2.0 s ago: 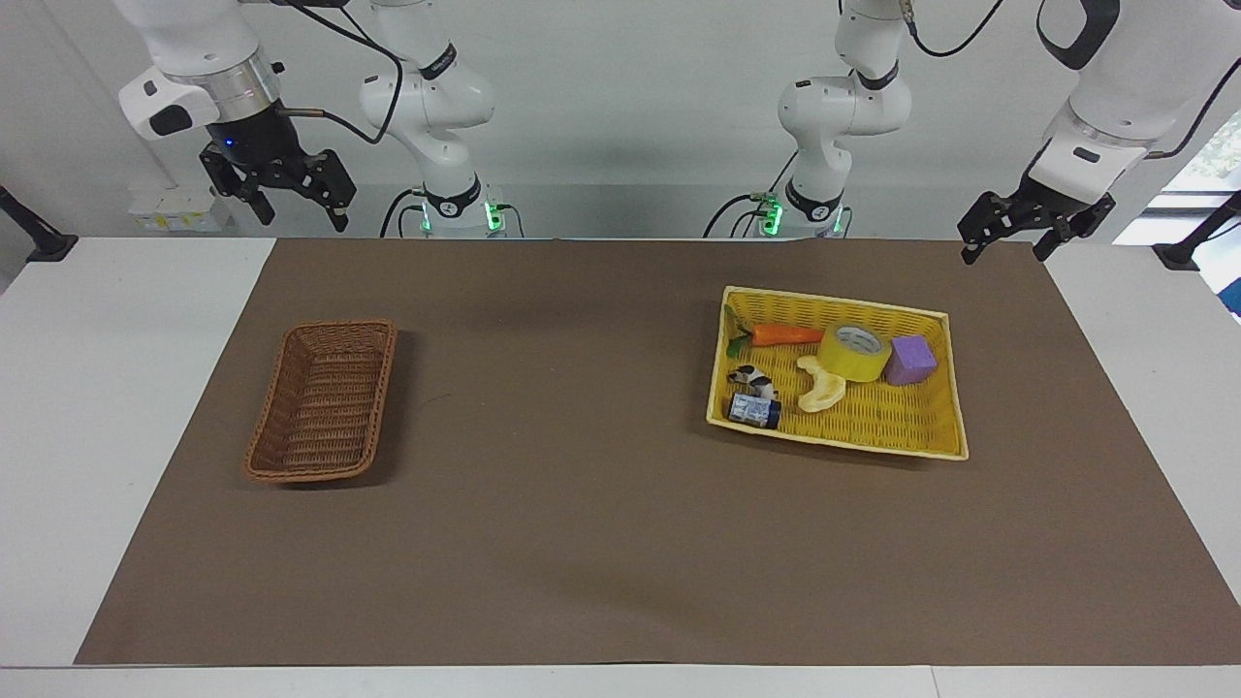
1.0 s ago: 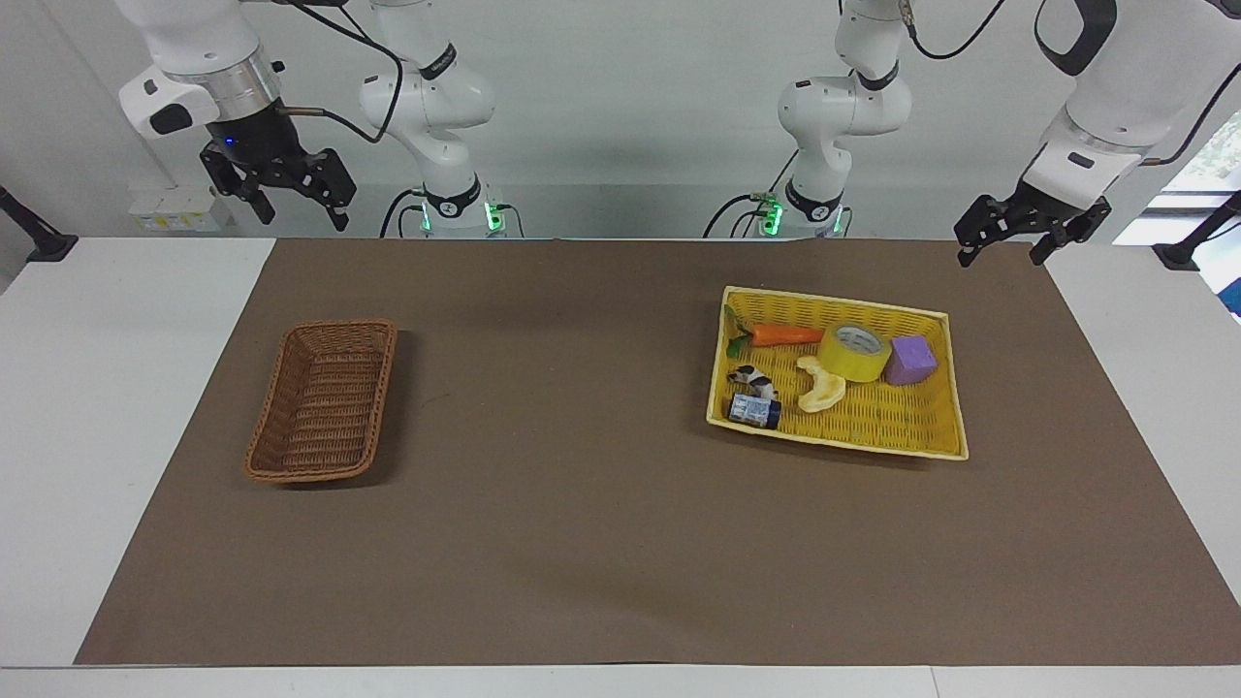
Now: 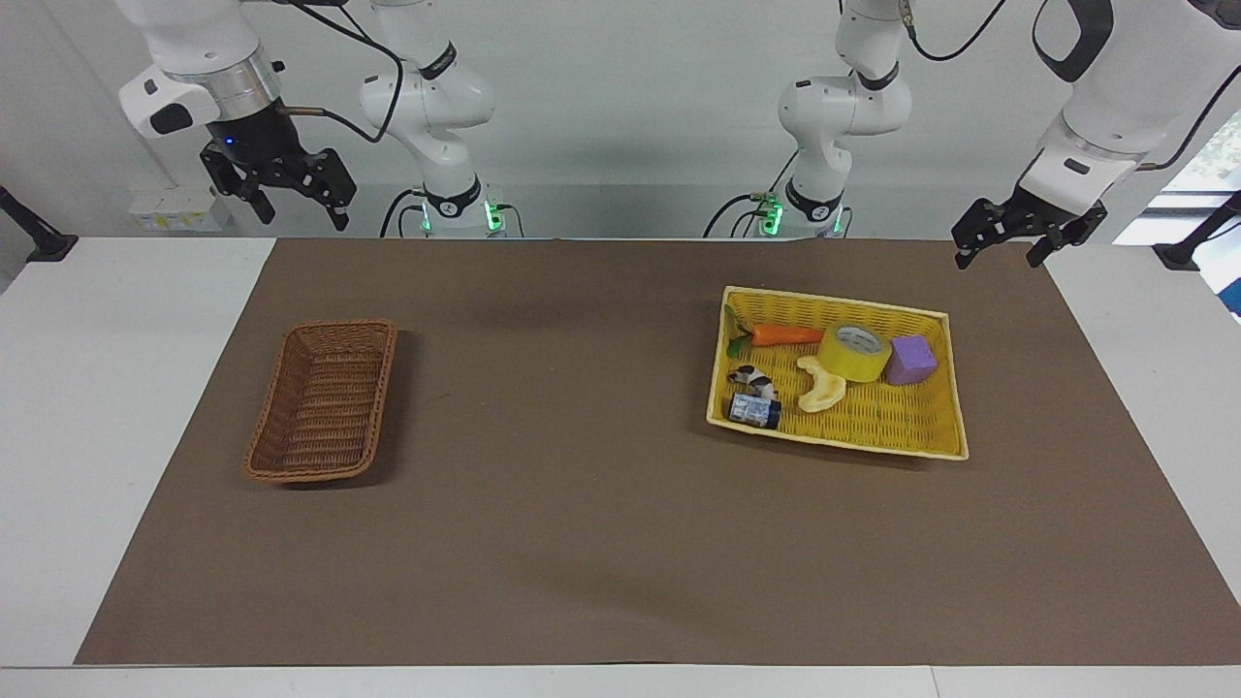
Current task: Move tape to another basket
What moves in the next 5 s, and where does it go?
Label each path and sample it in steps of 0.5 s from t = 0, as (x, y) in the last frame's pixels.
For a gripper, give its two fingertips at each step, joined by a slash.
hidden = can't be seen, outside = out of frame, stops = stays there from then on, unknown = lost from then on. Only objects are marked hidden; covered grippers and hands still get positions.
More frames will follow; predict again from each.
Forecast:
yellow tape roll: (853, 351) (853, 351) (853, 351) (853, 351) (853, 351) (853, 351) (852, 351) (854, 351) (853, 351) (850, 348) (863, 327)
robot's left gripper: (964, 264)/(1031, 261) (966, 267)/(1033, 265) (956, 281)/(1022, 280) (933, 315)/(996, 318) (911, 340)/(970, 348) (878, 357)/(931, 377) (860, 360)/(910, 382) (862, 348)/(911, 372) (862, 357)/(899, 377) (871, 360)/(885, 367) (899, 328)/(914, 332)
robot's right gripper: (272, 218)/(341, 225) (272, 218)/(341, 225) (272, 218)/(341, 225) (272, 218)/(341, 225) (272, 218)/(341, 225) (272, 218)/(341, 225) (272, 218)/(341, 225) (272, 218)/(341, 225) (272, 218)/(341, 225) (272, 218)/(341, 225) (313, 219)/(382, 218)

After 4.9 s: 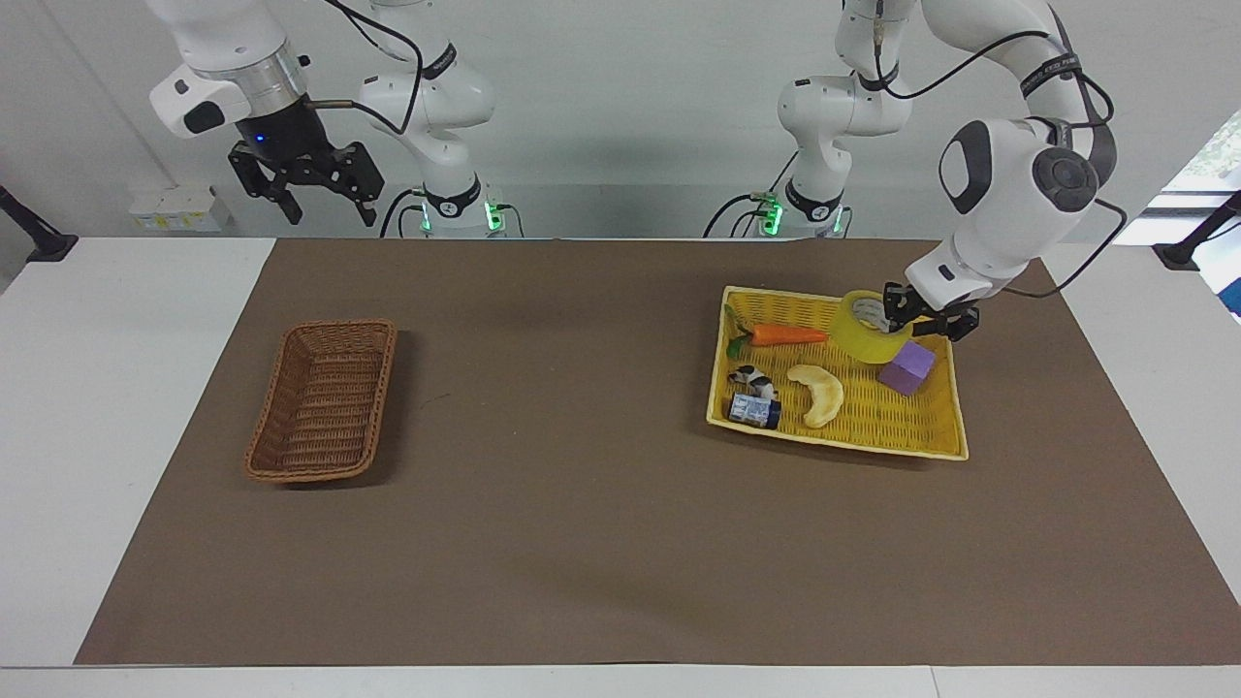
yellow tape roll: (871, 328) (796, 318) (714, 303) (640, 281) (592, 254) (574, 235) (568, 233) (529, 233) (462, 228) (388, 279) (336, 349)
robot's left gripper: (896, 332)/(911, 336) (849, 317)/(864, 317) (731, 303)/(746, 303) (667, 287)/(680, 288) (613, 257)/(627, 259) (594, 232)/(608, 236) (588, 227)/(601, 231) (596, 224)/(638, 236) (693, 279)/(741, 281) (823, 311)/(876, 312) (925, 295)/(988, 295)
robot's right gripper: (302, 219)/(372, 220) (377, 214)/(447, 203) (478, 230)/(540, 208) (522, 242)/(578, 217) (529, 245)/(585, 220) (533, 244)/(580, 222) (553, 238)/(556, 237) (532, 240)/(532, 240) (463, 238)/(463, 238) (372, 283)/(372, 283) (321, 364)/(321, 364)

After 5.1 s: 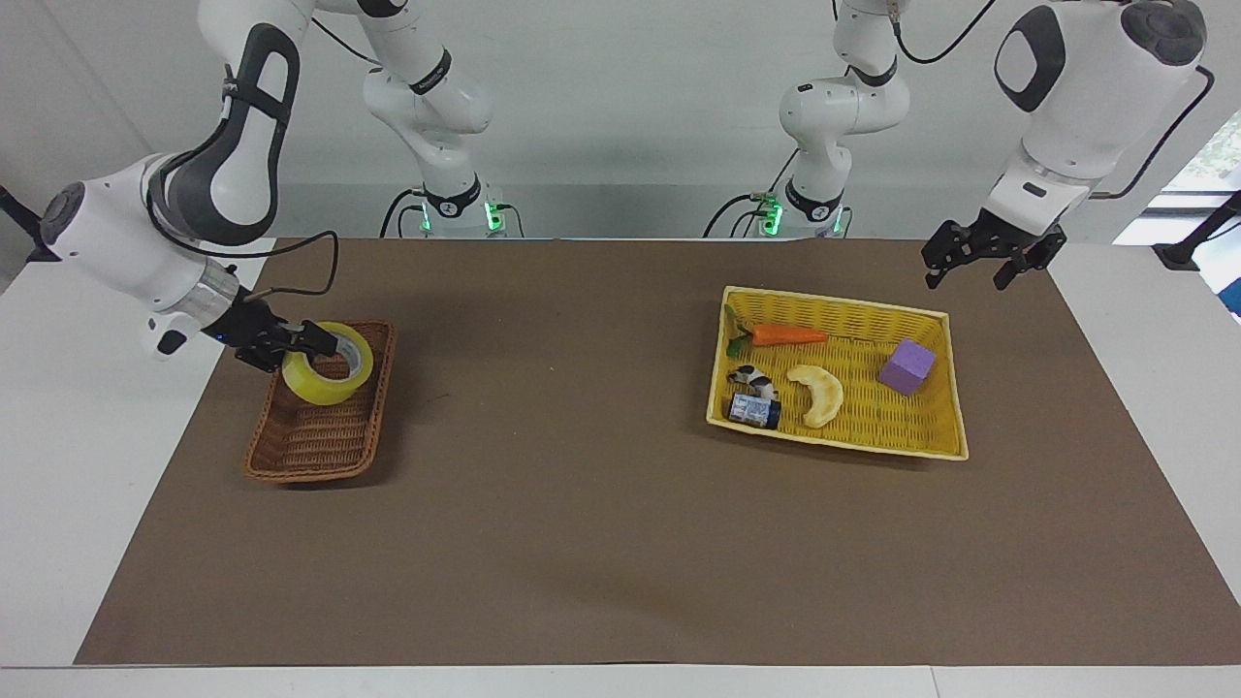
yellow tape roll: (328, 363) (332, 378) (332, 382) (328, 391) (322, 401) stops
robot's left gripper: (935, 283)/(999, 283) (945, 263)/(1011, 262) stops
robot's right gripper: (320, 369)/(320, 369) (327, 382)/(327, 382) (327, 385)/(329, 385) (297, 394)/(333, 385) (272, 412)/(328, 398) (324, 395)/(382, 394) (393, 353)/(451, 363) (314, 249)/(374, 262) (271, 205)/(329, 221) (268, 216)/(332, 228) (257, 193)/(324, 205)

